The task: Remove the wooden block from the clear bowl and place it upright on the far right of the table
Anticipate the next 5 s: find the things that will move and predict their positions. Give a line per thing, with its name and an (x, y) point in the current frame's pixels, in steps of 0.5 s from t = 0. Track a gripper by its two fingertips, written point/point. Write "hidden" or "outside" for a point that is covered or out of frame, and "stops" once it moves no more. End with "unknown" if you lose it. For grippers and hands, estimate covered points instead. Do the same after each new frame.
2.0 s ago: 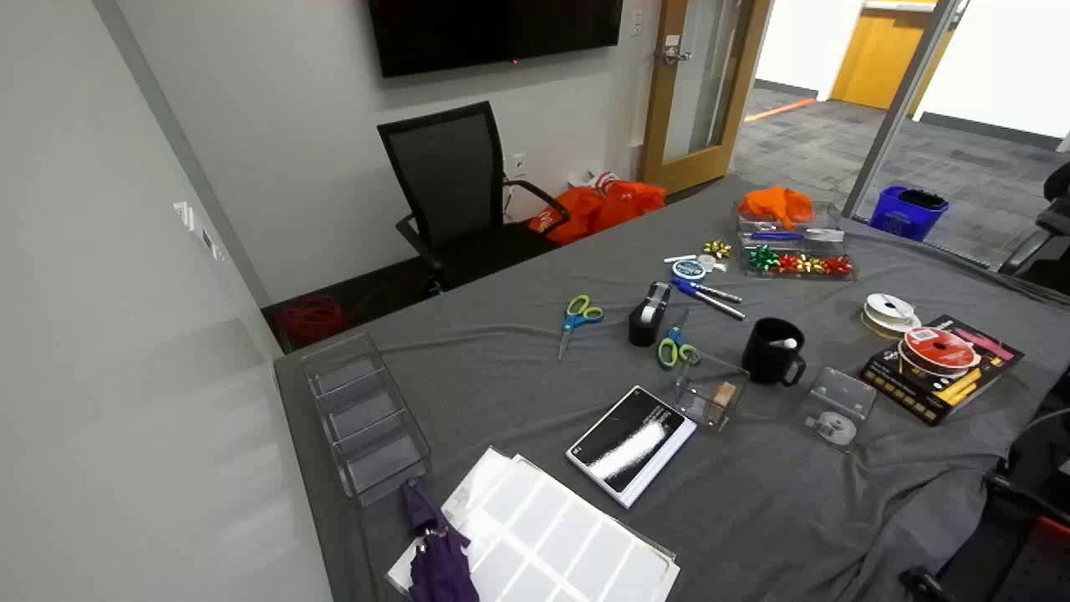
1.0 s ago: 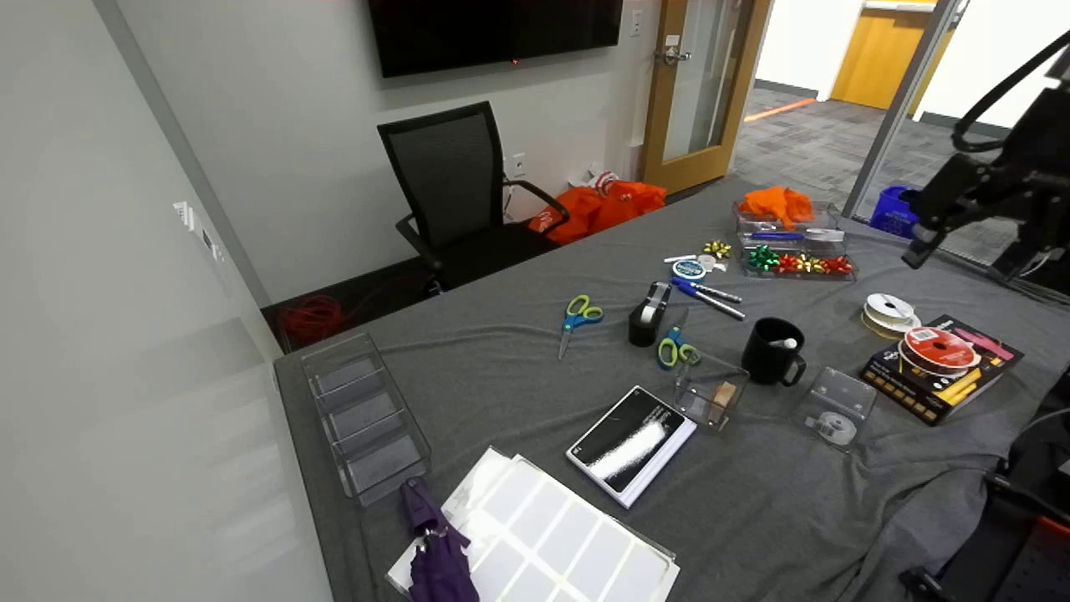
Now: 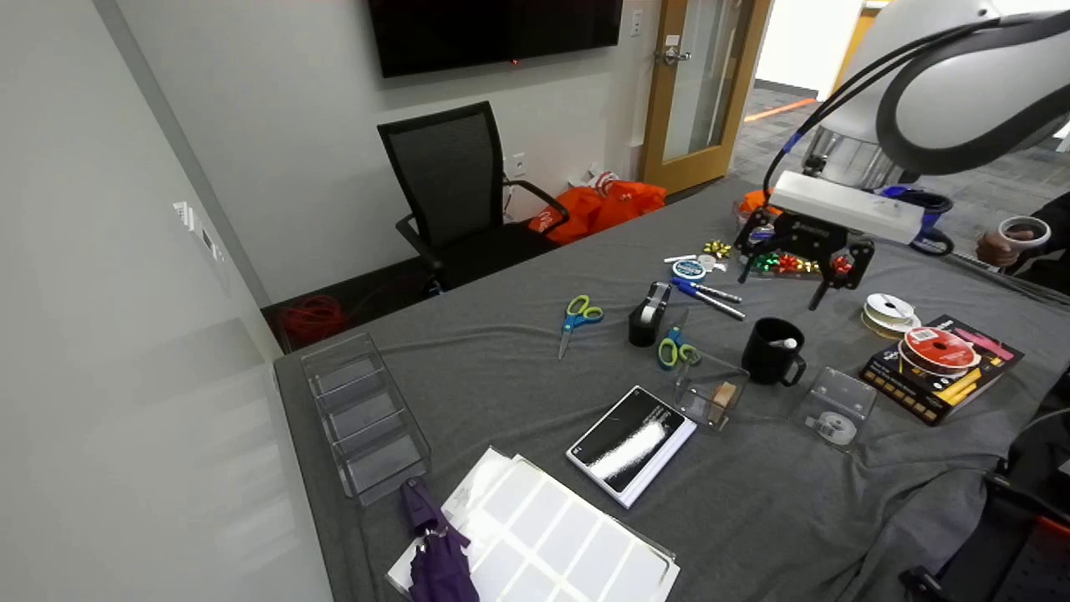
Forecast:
gripper: (810, 301)/(746, 278) (783, 331)/(722, 310) (782, 330)/(722, 309) (767, 360)/(710, 338) (744, 366)/(699, 348) (736, 381)/(694, 364) (727, 394)/(698, 382) (728, 394)/(700, 382) (735, 392)/(708, 382) (733, 390)/(719, 385) (732, 388)/(718, 383)

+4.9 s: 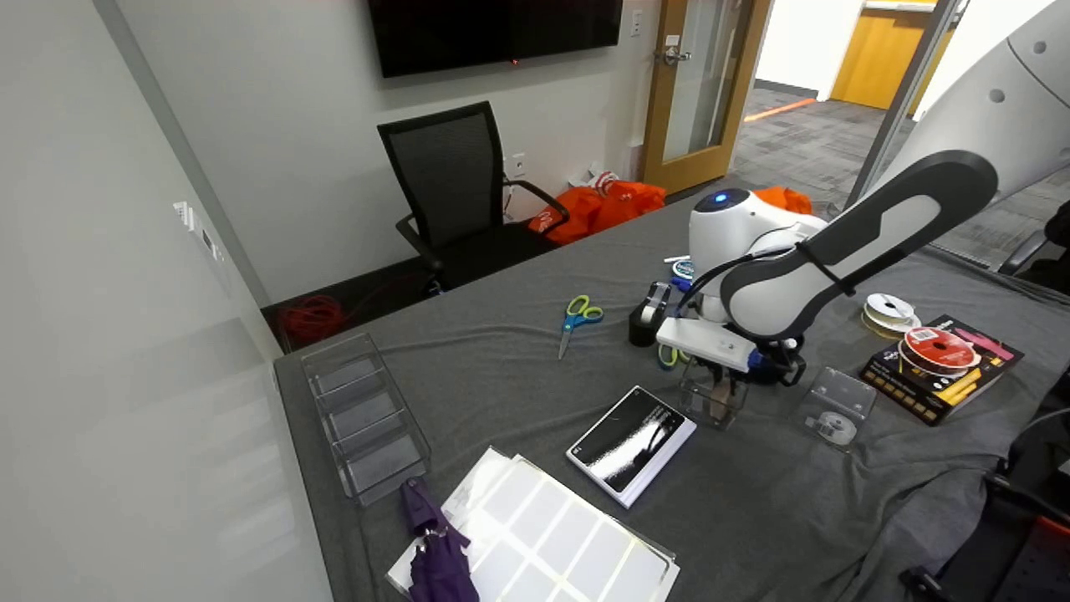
wooden block: (719, 400) (708, 381) (720, 362) (757, 343) (774, 304) (799, 265) (807, 241) (805, 244) (807, 254) (821, 271) (814, 288)
gripper: (733, 389)/(719, 384) (721, 367)/(707, 361) (730, 355)/(715, 350) (772, 336)/(755, 332) (783, 293)/(767, 288) (812, 254)/(796, 252) (812, 226)/(797, 227) (808, 226)/(794, 228) (806, 244)/(794, 245) (825, 256)/(813, 258) (816, 283)/(805, 285)

